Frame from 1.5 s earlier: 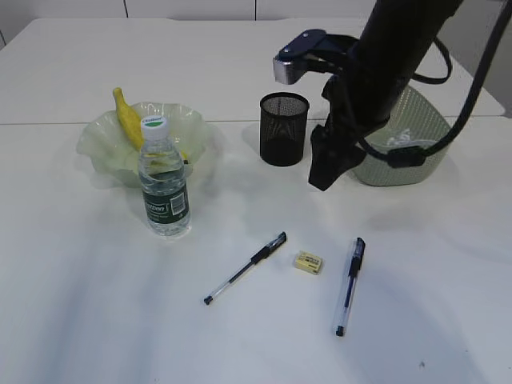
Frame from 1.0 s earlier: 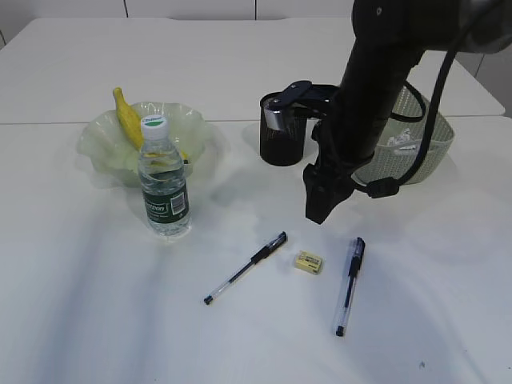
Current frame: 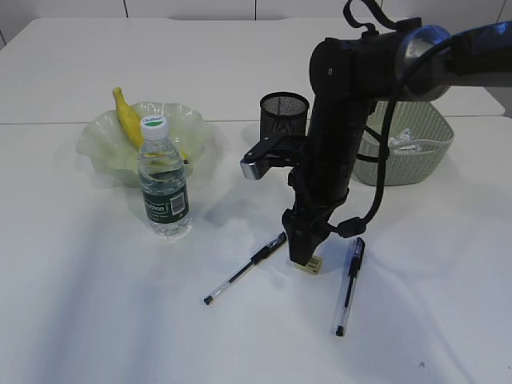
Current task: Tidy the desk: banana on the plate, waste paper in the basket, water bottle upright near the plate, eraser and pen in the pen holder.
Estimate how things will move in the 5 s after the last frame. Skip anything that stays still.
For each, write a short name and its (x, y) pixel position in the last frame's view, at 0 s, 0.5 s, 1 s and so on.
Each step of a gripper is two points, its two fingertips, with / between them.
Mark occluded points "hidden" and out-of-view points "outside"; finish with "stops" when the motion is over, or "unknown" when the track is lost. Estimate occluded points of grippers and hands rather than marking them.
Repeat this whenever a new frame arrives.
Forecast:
robot's right gripper: (297, 258)/(311, 231) (298, 265)/(312, 239) (298, 266)/(313, 239) (298, 265)/(313, 239) (298, 265)/(313, 239) (298, 271)/(314, 245) (298, 273)/(314, 248) (299, 273)/(316, 247) (300, 272)/(317, 247) (293, 267)/(311, 242) (296, 271)/(313, 246)

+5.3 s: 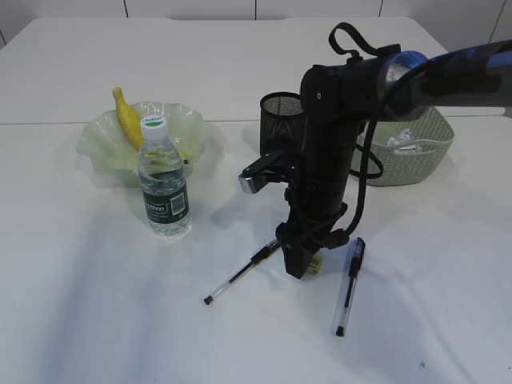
yellow eraser: (308, 262) (308, 262) (308, 262) (308, 262) (308, 262) (308, 262) (308, 262) hidden hidden (315, 255) (321, 250)
robot's right gripper: (295, 270)/(313, 246) (292, 266)/(311, 242) (294, 270)/(313, 246) (302, 271)/(320, 246) (304, 272)/(322, 247) (304, 273)/(322, 247) (305, 273)/(322, 247) (310, 268)/(322, 250) (312, 263)/(322, 247) (311, 262)/(321, 246) (318, 255)/(325, 244)

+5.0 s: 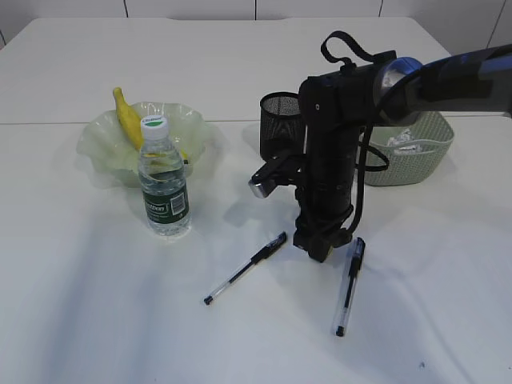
yellow eraser: (321, 250) hidden (322, 247) (323, 248) (312, 219) (298, 179) hidden hidden hidden hidden hidden
robot's right gripper: (318, 256)/(325, 245) (320, 252)/(327, 241) (320, 252)/(327, 241) (320, 251)/(326, 243) (312, 228)/(318, 220) (294, 181)/(302, 173) (283, 154)/(292, 147) (269, 119)/(279, 112) (268, 80)/(278, 75) (294, 69)/(305, 65) (291, 90)/(302, 87)

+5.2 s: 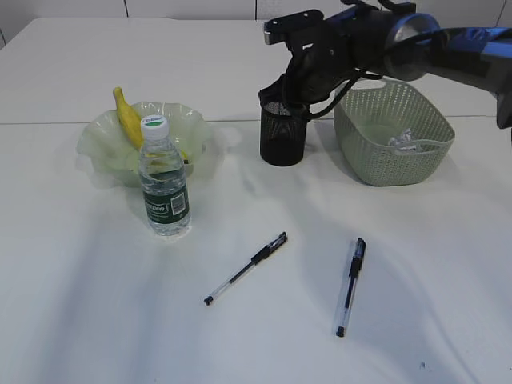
robot's right gripper: (290, 101)/(300, 98) (289, 102)/(300, 99) (286, 100)/(300, 96) (288, 98)/(301, 94) (301, 50)/(317, 46) (332, 42)/(350, 37) (350, 20)/(369, 16) outside outside outside (400, 4)/(423, 0)

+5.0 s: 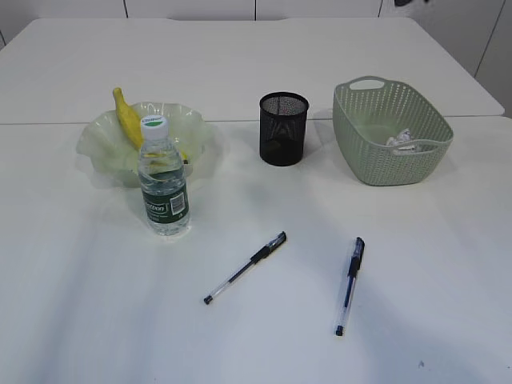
robot's right gripper: outside (383, 57)/(404, 53) (356, 114)/(375, 109) (351, 154)/(369, 148) (346, 179)/(363, 172) (356, 193)/(374, 190) (368, 230)/(387, 231) (360, 213)/(379, 217) (354, 234)/(373, 239) (353, 217)/(372, 222) (355, 235)/(375, 239)

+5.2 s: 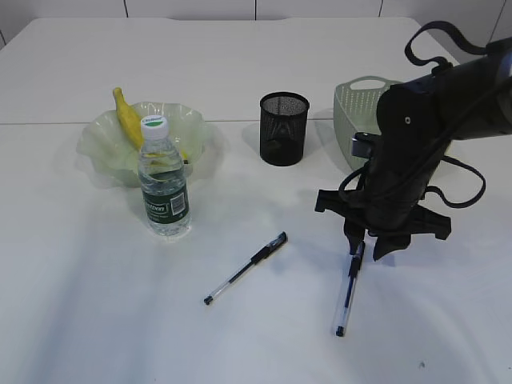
robot's right gripper: (354, 250)/(373, 254) (345, 250)/(364, 255) (342, 246)/(361, 251) (348, 256)/(367, 260) (347, 255)/(366, 259) (345, 262)/(364, 267) (343, 261)/(361, 266) (343, 261)/(361, 266) (344, 262)/(361, 266) (348, 264)/(357, 266) (350, 263)/(355, 264)

